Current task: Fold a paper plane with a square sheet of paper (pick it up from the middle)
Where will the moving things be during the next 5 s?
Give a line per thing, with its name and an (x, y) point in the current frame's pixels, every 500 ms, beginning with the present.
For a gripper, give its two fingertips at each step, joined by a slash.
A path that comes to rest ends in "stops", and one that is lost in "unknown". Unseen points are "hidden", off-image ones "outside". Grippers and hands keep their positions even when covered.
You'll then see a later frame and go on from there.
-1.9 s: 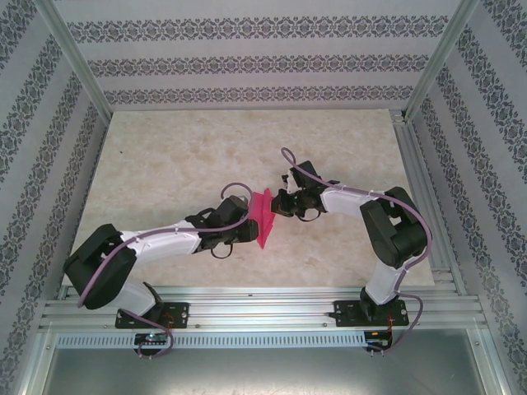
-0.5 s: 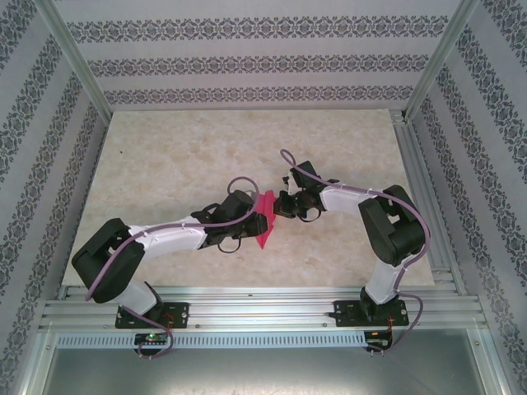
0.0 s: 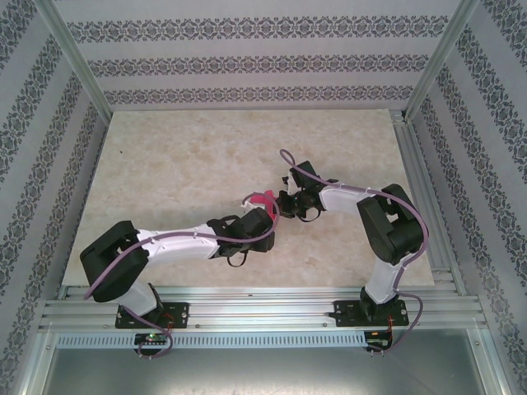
robot's left gripper: (255, 237)/(269, 239) (259, 234)/(271, 237) (258, 233)/(263, 234) (257, 232)/(264, 235) (256, 230)/(261, 232) (256, 232)/(260, 233) (257, 235)/(260, 236) (252, 236)/(259, 238) (232, 227)/(242, 226) (247, 228)/(253, 226) (260, 229)/(264, 228)

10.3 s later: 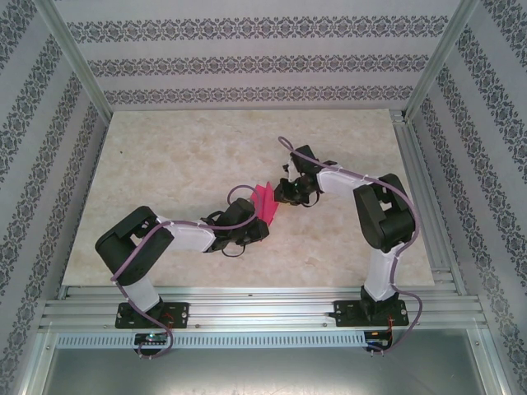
robot's left gripper: (262, 234)/(267, 232) (263, 234)/(267, 232) (263, 233)/(268, 232) (264, 234)/(268, 232) (264, 234)/(268, 232) (264, 234)/(268, 232) (264, 234)/(268, 232) (265, 232)/(270, 231) (263, 220)/(268, 217) (267, 236)/(271, 234) (267, 235)/(271, 233)
robot's right gripper: (275, 201)/(279, 202) (271, 193)/(272, 194) (261, 207)/(261, 207) (266, 209)/(266, 209) (272, 191)/(279, 194) (271, 204)/(274, 205) stops

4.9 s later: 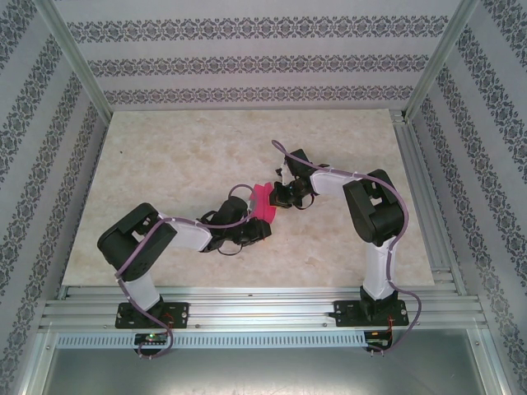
robot's left gripper: (267, 236)/(271, 233) (267, 235)/(272, 232) (265, 237)/(270, 234) (267, 213)/(271, 211) (268, 218)/(272, 216) (268, 219)/(271, 217) (268, 219)/(271, 217) (268, 219)/(271, 216) (265, 204)/(269, 201) stops
robot's right gripper: (271, 205)/(271, 205) (271, 205)/(271, 205) (271, 205)/(271, 205) (271, 205)/(271, 205) (271, 205)/(271, 205) (274, 196)/(280, 198) (272, 196)/(273, 196) (272, 204)/(272, 204) stops

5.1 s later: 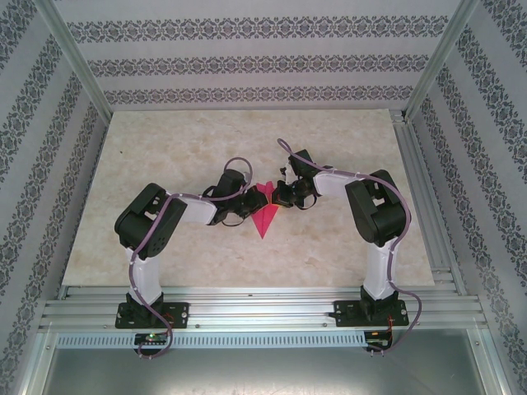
robot's left gripper: (267, 203)/(268, 202) (267, 205)/(268, 205) (262, 201)/(265, 200) (268, 195)/(270, 193) (265, 197)/(267, 196) (270, 180)/(274, 177) (269, 187)/(273, 184) stops
robot's right gripper: (272, 204)/(272, 204) (272, 204)/(272, 204) (272, 203)/(272, 203) (273, 203)/(273, 203) (273, 203)/(273, 203) (273, 203)/(273, 203) (273, 203)/(273, 203) (271, 201)/(274, 202) (268, 199)/(270, 199) (265, 219)/(266, 219) (260, 222)/(261, 223)

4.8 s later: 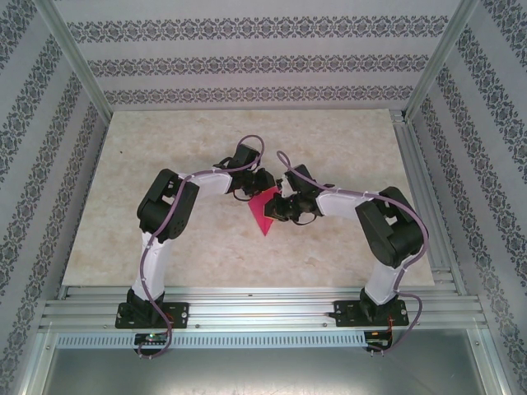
robot's left gripper: (269, 188)/(273, 186) (269, 188)/(273, 186) (269, 188)/(273, 186) (270, 183)/(275, 180) (268, 174)/(275, 170) (268, 182)/(272, 178) (268, 193)/(273, 189) (276, 188)/(281, 184) (277, 187)/(283, 184) (279, 176)/(285, 172) (269, 154)/(277, 149)
robot's right gripper: (264, 216)/(265, 216) (258, 228)/(259, 228) (256, 232)/(257, 233) (257, 234)/(257, 234) (257, 233)/(258, 234) (257, 233)/(258, 234) (257, 234)/(258, 234) (258, 233)/(258, 234) (258, 232)/(259, 232) (259, 231)/(259, 232) (264, 206)/(271, 209)

